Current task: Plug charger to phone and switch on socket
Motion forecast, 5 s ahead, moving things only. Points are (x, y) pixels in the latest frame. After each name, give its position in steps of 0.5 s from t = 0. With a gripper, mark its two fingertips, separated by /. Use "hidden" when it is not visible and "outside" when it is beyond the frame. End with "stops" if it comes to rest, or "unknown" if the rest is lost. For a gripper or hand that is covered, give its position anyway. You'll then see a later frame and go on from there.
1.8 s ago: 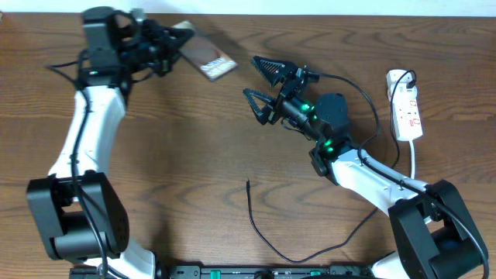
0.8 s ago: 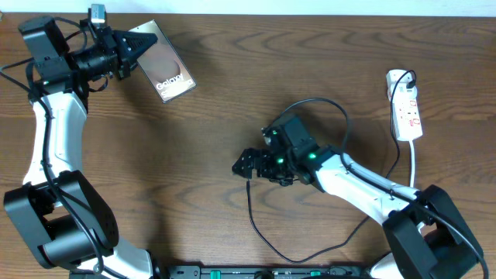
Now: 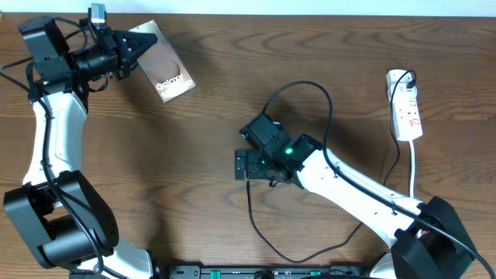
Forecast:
black charger cable: (360, 226) (360, 226) (360, 226) (360, 226) (360, 226) (360, 226) (360, 226) (360, 226) (360, 223) (360, 218) (356, 211)
robot's right gripper: (238, 168)/(275, 169) (231, 181)/(267, 183) (238, 183)/(262, 184) (240, 186)/(259, 187) (242, 188)/(257, 188) (245, 188)/(253, 188) (247, 189)/(254, 189) (247, 190)/(251, 191) (249, 191)/(249, 191) (240, 162)/(240, 162) (260, 127)/(260, 127)

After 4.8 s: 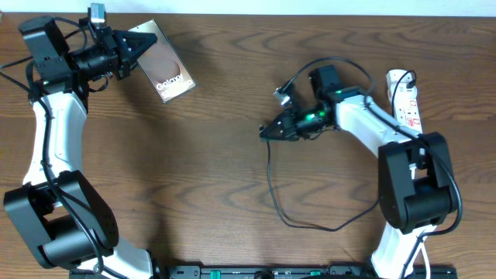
Galaxy smartphone: (162, 61) (172, 54) (182, 49) (191, 46) (199, 43) (205, 40) stops
black charger cable: (360, 215) (350, 206) (344, 199) (340, 193) (337, 188) (335, 185) stops
robot's left gripper: (155, 39)/(155, 38) (165, 34)/(165, 34) (183, 20)/(183, 19) (203, 13)/(203, 12) (204, 12)/(204, 12) stops
robot's right gripper: (262, 136)/(262, 136) (245, 125)/(245, 125) (232, 115)/(232, 115) (230, 107)/(230, 107) (230, 103)/(230, 103) (230, 102)/(230, 102) (229, 100)/(229, 100) (230, 98)/(230, 98) (229, 96)/(229, 96) stops

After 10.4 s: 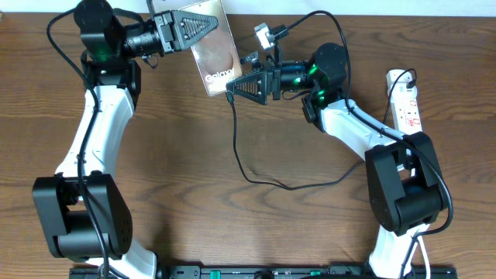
Galaxy smartphone: (212, 47) (189, 44) (176, 47) (190, 83) (204, 118) (211, 141) (211, 149) (211, 154) (210, 156) stops
black charger cable: (335, 183) (325, 177) (318, 175) (330, 188) (342, 202) (348, 210) (350, 212) stops
robot's left gripper: (215, 21)/(216, 21) (185, 18)/(185, 17) (174, 23)/(175, 22) (180, 47)/(180, 47) (201, 102)/(202, 102) (208, 129)/(209, 128) (207, 136)/(208, 135) (207, 138)/(209, 137) (205, 142)/(206, 142) stops
robot's right gripper: (229, 87)/(226, 72) (230, 86)/(227, 74) (242, 87)/(251, 93) (262, 104)/(288, 108) (274, 101)/(305, 102) (274, 103)/(306, 104) (271, 105)/(303, 105) stops

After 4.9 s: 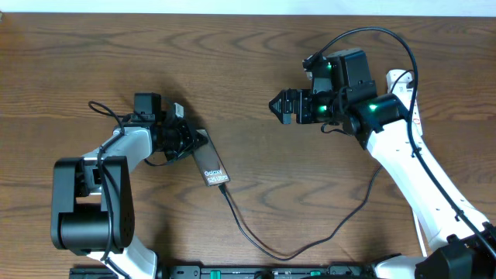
robot's left gripper: (202, 144)/(206, 141) (200, 147)/(206, 142) (199, 149)/(208, 143) (199, 154)/(208, 147) (195, 157)/(205, 149) (190, 159)/(200, 151) (189, 159)/(200, 151) (185, 158)/(201, 148) (173, 143)/(200, 132) (155, 104)/(190, 104) (154, 109)/(190, 109)
robot's right gripper: (271, 106)/(303, 105) (271, 106)/(303, 105) (271, 106)/(303, 105) (271, 106)/(303, 105) (271, 106)/(303, 105) (271, 105)/(303, 105) (271, 105)/(303, 105) (271, 106)/(303, 105) (271, 106)/(303, 105) (268, 110)/(299, 110) (318, 89)/(355, 92)

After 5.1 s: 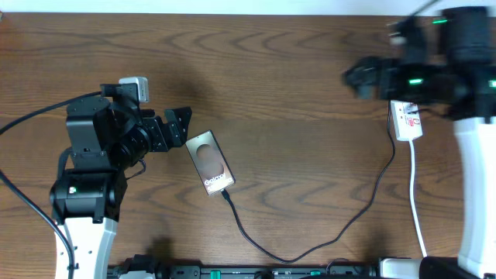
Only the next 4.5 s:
robot's right gripper: (347, 77)/(385, 83) (437, 78)/(470, 92) (418, 88)/(443, 100) (416, 88)/(440, 99) (408, 85)/(433, 94) (393, 94)/(418, 102) (387, 94)/(412, 101) (386, 95)/(411, 102) (385, 98)/(409, 105) (402, 115)/(431, 128)

